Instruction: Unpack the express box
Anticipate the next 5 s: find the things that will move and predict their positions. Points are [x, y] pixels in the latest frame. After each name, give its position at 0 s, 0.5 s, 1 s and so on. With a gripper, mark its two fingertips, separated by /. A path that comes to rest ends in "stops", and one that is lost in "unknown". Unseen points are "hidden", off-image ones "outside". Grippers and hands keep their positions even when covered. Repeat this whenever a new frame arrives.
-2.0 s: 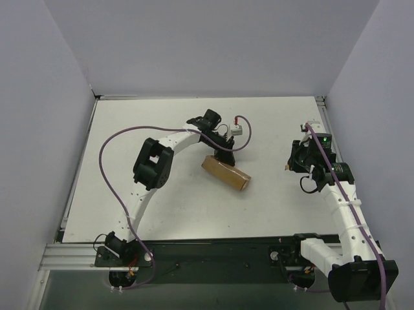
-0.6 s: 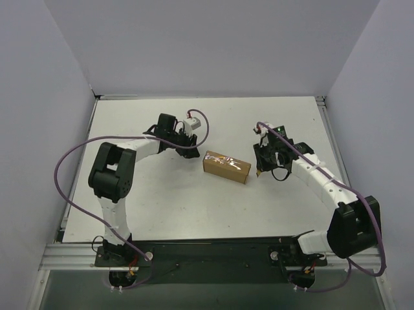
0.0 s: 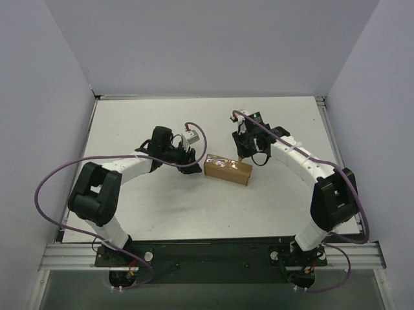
brown taped cardboard box: [228, 169] [228, 169] [227, 169] [224, 169] [221, 169] stops
yellow utility knife: [242, 154] [261, 146] [256, 159] [251, 165] [254, 150] [260, 140] [261, 142] [264, 143] [258, 146] [252, 149] [249, 149]
robot's left gripper: [199, 166]/[202, 171] [192, 167]/[195, 172] [197, 155]/[201, 158] [198, 163]/[202, 167] [189, 176]/[191, 181] [205, 132]/[208, 139] [223, 137]/[226, 141] [229, 143]/[233, 149] [228, 144]/[232, 150] [228, 147]/[232, 153] [228, 148]/[231, 154]
robot's right gripper: [239, 155]/[241, 154] [260, 145]/[262, 145] [258, 171]/[260, 170] [248, 166]/[250, 165] [240, 154]/[242, 153] [256, 133]/[259, 132] [257, 142]/[259, 142] [261, 141]/[263, 140] [256, 145]/[258, 145] [249, 148]/[251, 148] [246, 147]/[248, 147]

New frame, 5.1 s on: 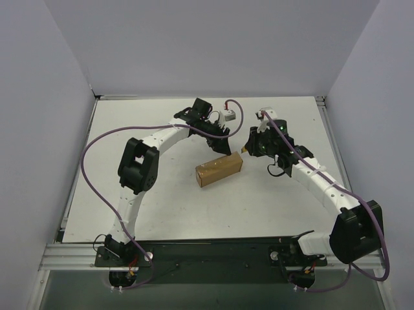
yellow utility knife: [249, 149] [248, 148] [246, 150] [246, 149] [245, 148] [246, 148] [246, 150] [246, 151] [245, 152] [240, 150] [239, 150]
robot's left gripper: [228, 148]/[231, 154] [228, 149]/[231, 154] [228, 149]/[231, 154] [228, 149]/[231, 154] [228, 149]/[231, 154] [228, 149]/[231, 154] [228, 149]/[231, 155] [229, 150]/[232, 155] [228, 151]/[231, 156] [218, 148]/[220, 151] [228, 156]/[228, 156]
robot's right gripper: [246, 147]/[248, 146] [245, 146]/[247, 146] [243, 149]/[245, 148] [242, 150]/[244, 149] [242, 146]/[244, 145] [243, 146]/[245, 146] [242, 149]/[244, 149] [243, 152]/[245, 151] [241, 152]/[243, 151] [235, 149]/[237, 148] [235, 149]/[237, 148]

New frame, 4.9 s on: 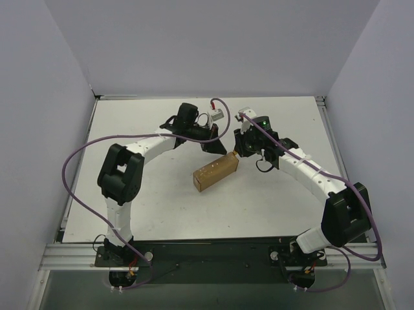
brown taped cardboard box: [216, 171] [216, 171] [216, 170] [216, 170] [216, 170] [216, 169] [216, 169] [215, 166] [215, 165] [209, 165] [202, 166]
yellow utility knife: [239, 150] [240, 152] [241, 152] [240, 153] [240, 154] [242, 155] [243, 156] [243, 155] [242, 154] [235, 151] [227, 148]
robot's left gripper: [227, 153]/[227, 153] [229, 159]/[229, 159] [230, 159]/[230, 159] [230, 158]/[230, 158] [230, 159]/[230, 159] [230, 158]/[230, 158] [230, 158]/[230, 158] [230, 158]/[230, 158] [230, 157]/[230, 157] [226, 154]/[226, 154] [220, 158]/[220, 158]
robot's right gripper: [235, 149]/[237, 148] [236, 150]/[238, 150] [237, 152]/[239, 151] [235, 152]/[237, 151] [236, 153]/[238, 152] [236, 153]/[238, 152] [238, 154]/[240, 153] [238, 154]/[240, 153] [238, 154]/[240, 153] [232, 149]/[234, 148] [222, 148]/[224, 147]

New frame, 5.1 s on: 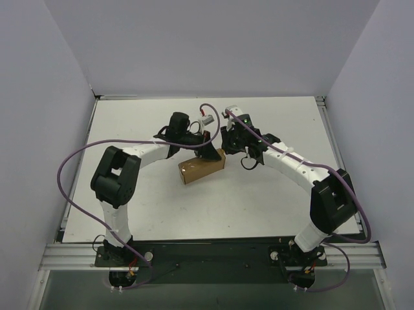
brown taped cardboard box: [202, 166] [202, 166] [203, 165] [205, 162] [205, 161] [205, 161] [199, 160] [191, 158] stops
yellow utility knife: [227, 148] [228, 150] [229, 150] [238, 139] [244, 141] [233, 153] [217, 151] [207, 144] [222, 154] [219, 166] [213, 167]
robot's left gripper: [221, 159]/[221, 159] [223, 161]/[223, 161] [224, 158]/[224, 158] [226, 155]/[226, 155] [199, 131]/[200, 131] [180, 153]/[181, 154] [187, 167]/[188, 167] [179, 174]/[180, 175] [182, 122]/[183, 123] [184, 134]/[186, 134] [181, 149]/[182, 149]
robot's right gripper: [222, 148]/[224, 147] [223, 150]/[225, 149] [225, 151]/[227, 150] [234, 134]/[236, 134] [241, 137]/[243, 136] [232, 156]/[234, 154] [215, 142]/[216, 141] [201, 143]/[203, 142] [225, 151]/[226, 150] [217, 172]/[219, 171] [209, 167]/[211, 165]

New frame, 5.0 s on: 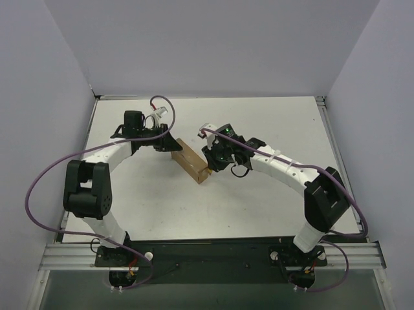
brown taped cardboard box: [191, 161] [189, 160] [189, 160] [190, 162] [198, 172] [203, 181] [205, 187] stops
yellow utility knife: [213, 167] [222, 157] [216, 170] [216, 168] [218, 160] [222, 151] [227, 146] [235, 151] [245, 160] [242, 166] [235, 169]
robot's left gripper: [181, 148]/[183, 148] [175, 159]/[177, 160] [170, 133]/[170, 133] [172, 143]/[172, 143] [173, 160]/[173, 160] [179, 171]/[179, 171] [181, 164]/[181, 165] [213, 164]/[213, 164] [219, 181]/[219, 181] stops
robot's right gripper: [209, 167]/[211, 166] [218, 157]/[219, 156] [212, 169]/[214, 168] [210, 168]/[211, 167] [219, 155]/[220, 154] [208, 158]/[210, 156] [214, 152]/[216, 150] [251, 135]/[253, 135] [249, 156]/[252, 155] [235, 160]/[237, 160] [230, 164]/[232, 163]

